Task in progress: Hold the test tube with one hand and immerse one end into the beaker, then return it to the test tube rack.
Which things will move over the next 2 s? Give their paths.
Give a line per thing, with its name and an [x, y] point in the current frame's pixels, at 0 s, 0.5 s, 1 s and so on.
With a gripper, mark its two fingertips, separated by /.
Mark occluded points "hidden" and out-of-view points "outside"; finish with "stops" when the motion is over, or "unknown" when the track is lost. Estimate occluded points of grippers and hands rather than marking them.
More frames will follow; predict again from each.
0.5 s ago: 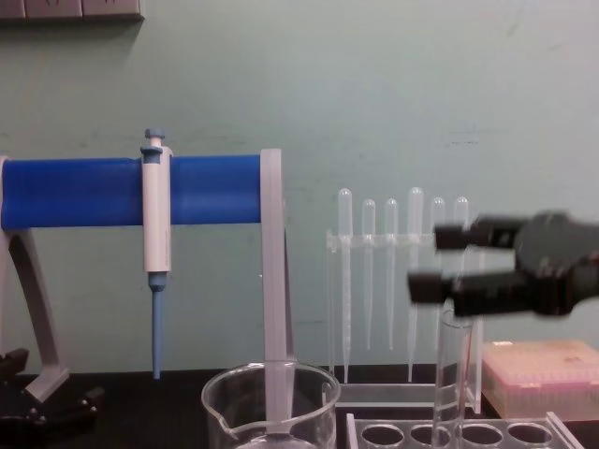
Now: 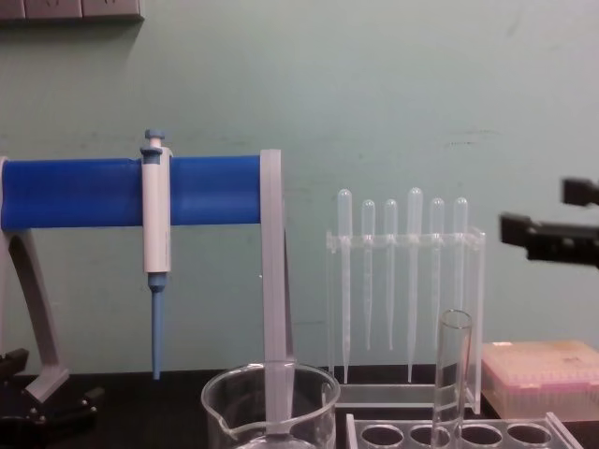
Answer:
robot's right gripper: [505, 229]/[564, 189] [533, 332]/outside [531, 353]/[597, 321] stops

